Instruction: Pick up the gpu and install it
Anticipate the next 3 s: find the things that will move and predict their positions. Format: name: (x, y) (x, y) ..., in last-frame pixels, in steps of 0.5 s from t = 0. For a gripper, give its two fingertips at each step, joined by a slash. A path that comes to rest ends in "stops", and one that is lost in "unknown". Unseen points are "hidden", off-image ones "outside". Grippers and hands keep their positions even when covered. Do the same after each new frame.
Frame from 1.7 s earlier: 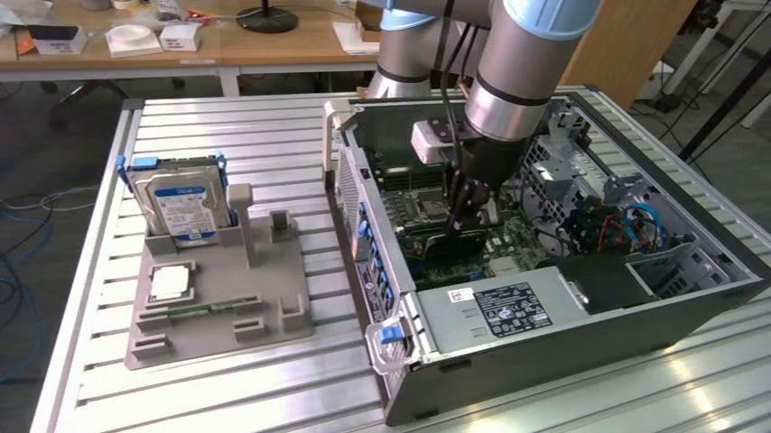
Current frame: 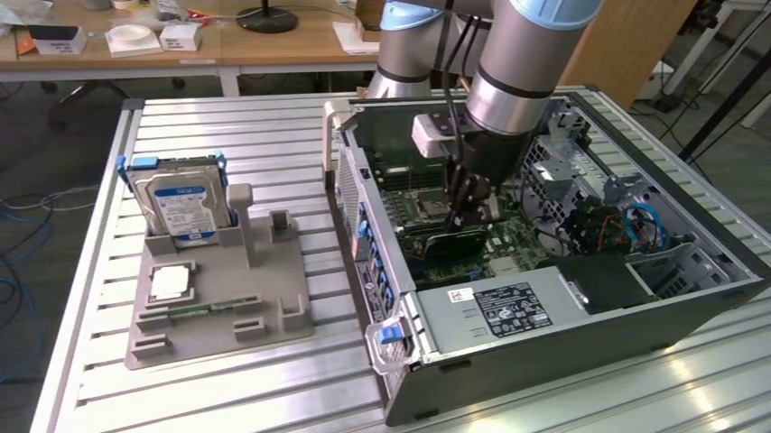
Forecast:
gripper: (452, 230)/(452, 231) (450, 231)/(450, 231) (450, 234)/(450, 234) (450, 233)/(450, 233) (453, 224)/(453, 224) (457, 213)/(457, 214) (458, 209)/(458, 209)

